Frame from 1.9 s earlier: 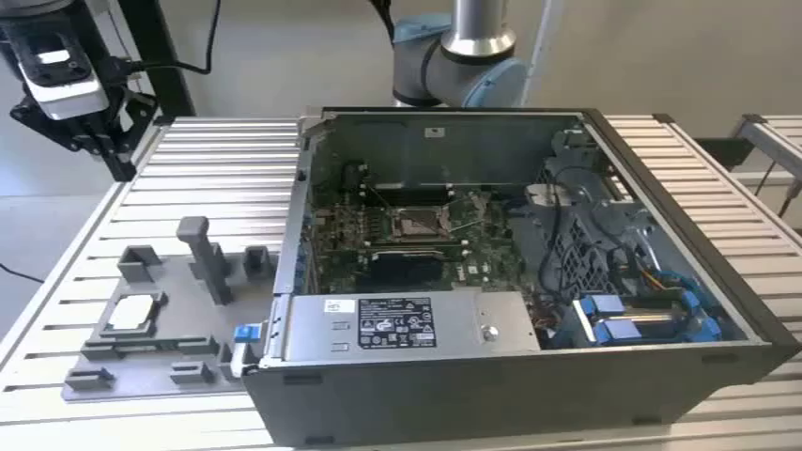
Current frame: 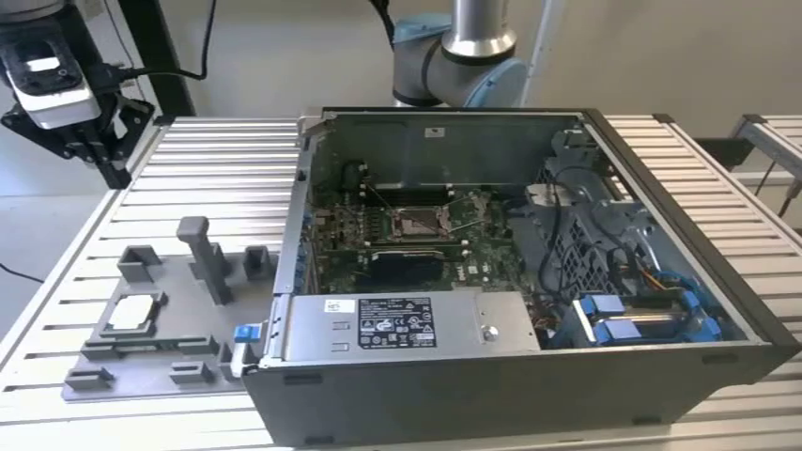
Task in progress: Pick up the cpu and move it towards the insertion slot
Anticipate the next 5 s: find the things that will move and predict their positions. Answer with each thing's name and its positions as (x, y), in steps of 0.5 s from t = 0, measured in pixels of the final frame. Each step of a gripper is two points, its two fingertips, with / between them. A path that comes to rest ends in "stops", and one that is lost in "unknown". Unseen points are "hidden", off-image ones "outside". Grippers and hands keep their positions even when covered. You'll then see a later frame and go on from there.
black two-finger gripper: (114, 187)/(124, 185) (103, 193)/(113, 192) (92, 200)/(102, 199) (81, 207)/(91, 205) (78, 209)/(88, 207) (78, 208)/(88, 207) (78, 208)/(88, 207) (77, 208)/(88, 207) (76, 208)/(90, 207) (64, 206)/(99, 205) (55, 205)/(105, 204)

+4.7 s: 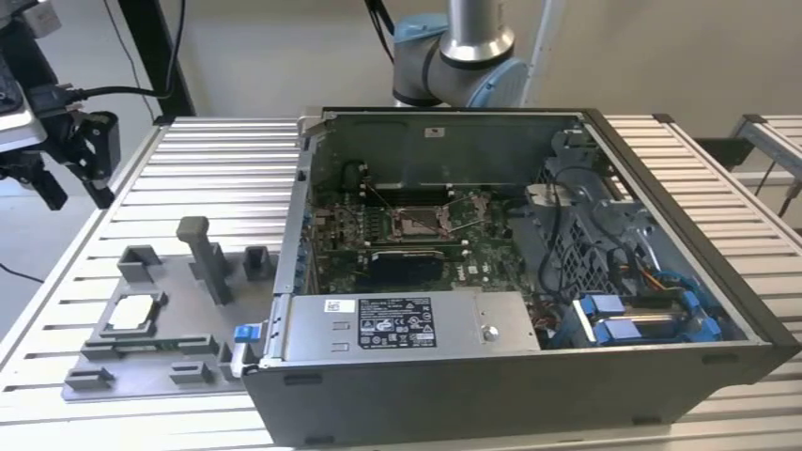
black two-finger gripper: (59, 205)/(103, 204) (53, 205)/(107, 203) (50, 207)/(110, 205) (53, 212)/(111, 210) (56, 217)/(113, 215) (59, 224)/(115, 221) (63, 232)/(119, 229) (67, 237)/(122, 235) (69, 241)/(125, 239) stops

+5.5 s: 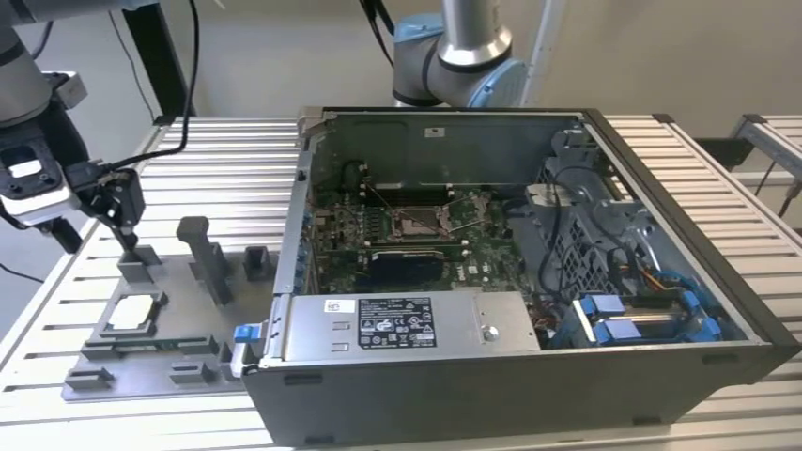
black two-finger gripper: (74, 251)/(128, 248) (76, 255)/(130, 253) (78, 260)/(132, 258) (81, 266)/(134, 263) (83, 272)/(136, 269) (86, 279)/(138, 276) (89, 286)/(140, 282) (92, 291)/(142, 287) (95, 297)/(145, 293) (97, 302)/(147, 299) (99, 306)/(149, 304)

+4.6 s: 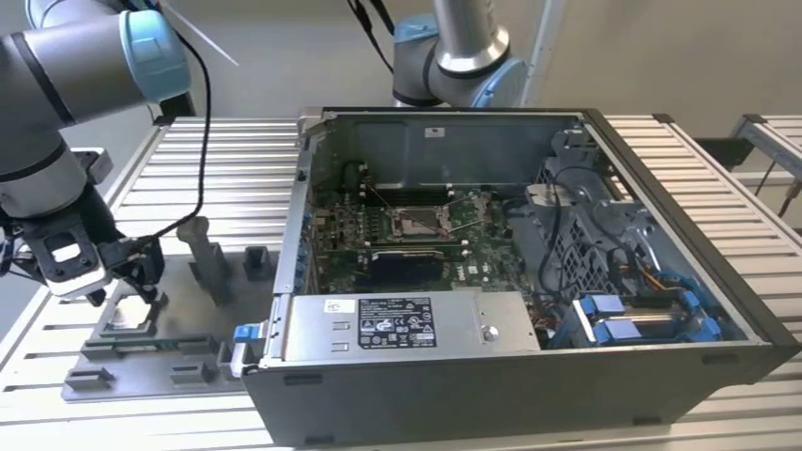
black two-finger gripper: (98, 303)/(148, 301) (99, 307)/(149, 305) (100, 311)/(150, 308) (102, 313)/(151, 312) stops

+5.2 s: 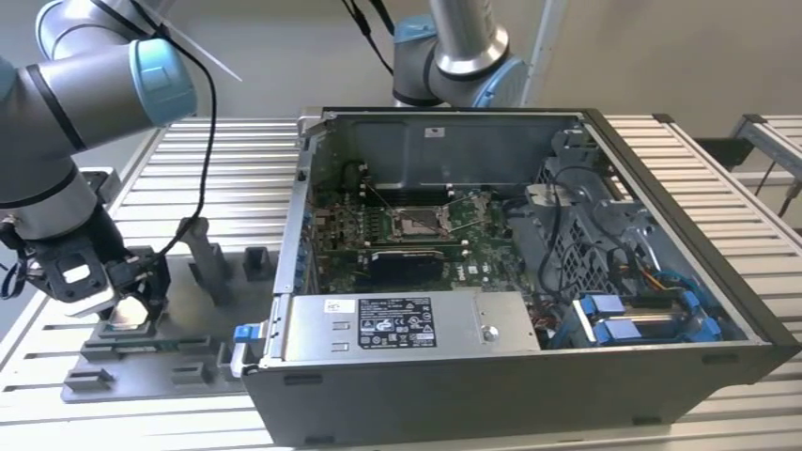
silver square CPU: (132, 312) (132, 312) (132, 312) (132, 312) (132, 312) (131, 312) (128, 311) (126, 308) (118, 299) (110, 289) (101, 279)
black two-finger gripper: (105, 318)/(154, 317) (104, 319)/(153, 318) (104, 319)/(153, 318) (104, 319)/(153, 318) (104, 319)/(153, 318) (105, 319)/(152, 318) (108, 317)/(149, 315) (107, 314)/(147, 311) (99, 305)/(141, 303) (90, 294)/(133, 292) (82, 284)/(125, 282)

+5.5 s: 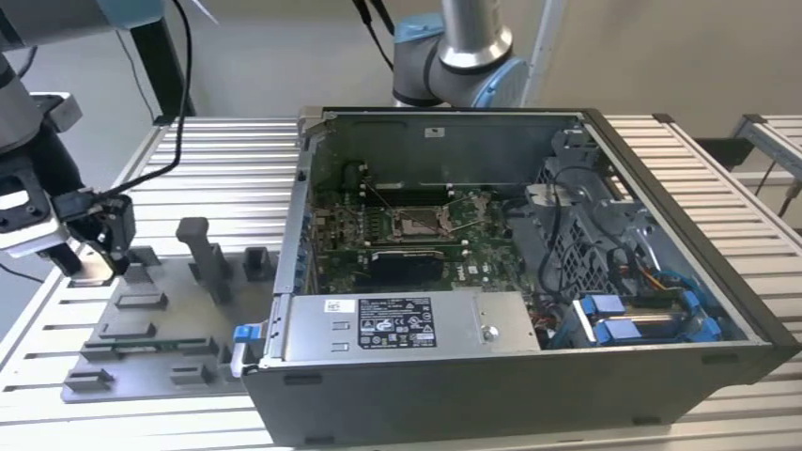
silver square CPU: (93, 269) (81, 254) (71, 242) (58, 224) (44, 206) (34, 191) (24, 175) (35, 175) (47, 175) (58, 174) (65, 174)
black two-finger gripper: (73, 273)/(118, 272) (60, 258)/(106, 256) (50, 246)/(98, 243) (36, 228)/(86, 226) (22, 210)/(74, 209) (11, 193)/(65, 193) (0, 177)/(55, 178) (11, 177)/(67, 177) (22, 177)/(79, 176) (33, 177)/(91, 176) (40, 177)/(98, 175)

